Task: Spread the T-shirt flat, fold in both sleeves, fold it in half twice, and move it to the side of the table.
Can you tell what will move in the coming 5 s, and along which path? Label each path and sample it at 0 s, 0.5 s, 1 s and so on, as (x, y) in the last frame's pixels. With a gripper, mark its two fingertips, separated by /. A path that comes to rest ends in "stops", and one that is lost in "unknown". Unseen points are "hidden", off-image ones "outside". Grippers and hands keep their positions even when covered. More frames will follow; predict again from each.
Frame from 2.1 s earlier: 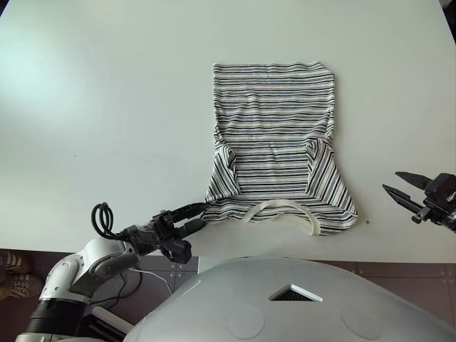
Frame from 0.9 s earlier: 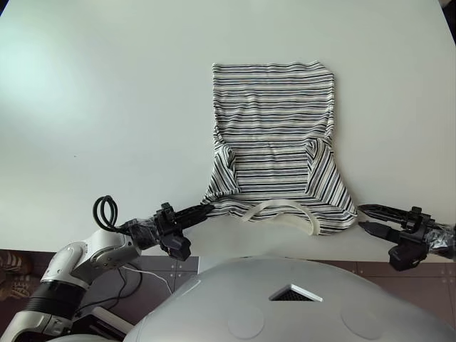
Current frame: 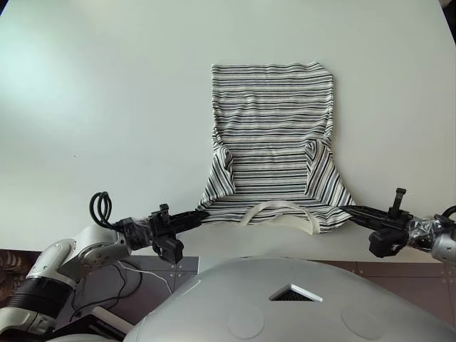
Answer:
striped T-shirt: (274, 148) (271, 163) (275, 123) (274, 117) (273, 112) (283, 115) (295, 119) (299, 150) (295, 156) (285, 150) (274, 143)
left gripper: (209, 214)/(205, 220) (204, 216)/(200, 223) (210, 83)/(207, 92) (213, 84)/(211, 91) (216, 85)/(216, 91) (213, 51)/(218, 61) (208, 9)/(220, 25) (252, 96)/(258, 114) (245, 136)/(246, 151) (247, 153)/(248, 167) (255, 168)/(256, 183)
right gripper: (339, 207)/(346, 217) (353, 204)/(358, 214) (356, 68)/(359, 78) (345, 69)/(349, 80) (335, 71)/(339, 82) (335, 88)/(338, 98) (338, 110)/(338, 117) (307, 141)/(308, 151) (296, 116)/(295, 126) (314, 123)/(312, 133) (338, 143)/(334, 153)

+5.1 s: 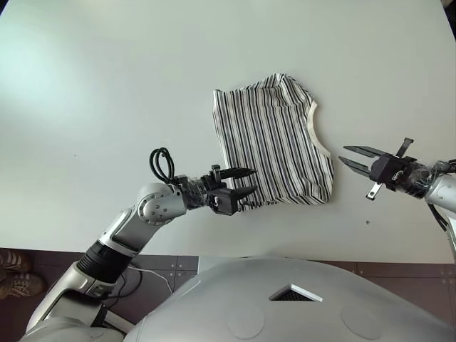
striped T-shirt: (272, 142) (265, 145) (259, 148) (259, 148) (259, 148) (259, 148) (258, 151) (257, 153) (258, 156) (266, 170) (274, 173)
left gripper: (256, 171)/(258, 187) (227, 171)/(228, 190) (206, 174)/(207, 196) (214, 189)/(212, 207) (216, 188)/(212, 207) (223, 185)/(218, 202) (223, 194)/(219, 206) (222, 203)/(219, 209) (226, 207)/(223, 213) (233, 212)/(230, 219) (230, 179)/(228, 187)
right gripper: (343, 147)/(338, 157) (333, 180)/(330, 193) (324, 204)/(323, 219) (322, 197)/(321, 212) (319, 195)/(318, 210) (312, 191)/(313, 207) (301, 188)/(306, 209) (289, 186)/(299, 211) (291, 194)/(300, 209) (307, 206)/(315, 214) (321, 172)/(326, 183)

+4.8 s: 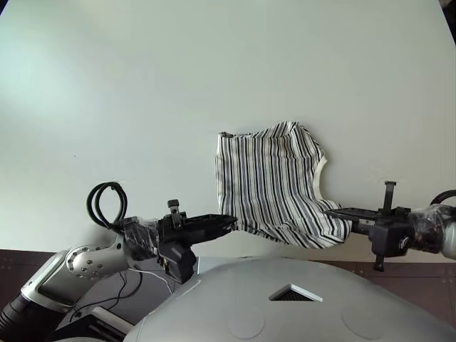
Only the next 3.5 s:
striped T-shirt: (276, 187) (273, 157) (275, 139) (290, 123) (304, 107) (388, 131) (375, 155) (407, 143)
left gripper: (237, 219)/(234, 228) (225, 135)/(224, 142) (229, 117)/(231, 124) (220, 96)/(225, 104) (212, 76)/(218, 85) (192, 84)/(202, 93) (190, 77)/(199, 85) (200, 66)/(208, 76)
right gripper: (323, 212)/(333, 222) (316, 129)/(317, 141) (305, 116)/(303, 125) (308, 112)/(306, 119) (311, 108)/(308, 113) (390, 136)/(388, 140) (390, 136)/(383, 143) (406, 125)/(394, 129)

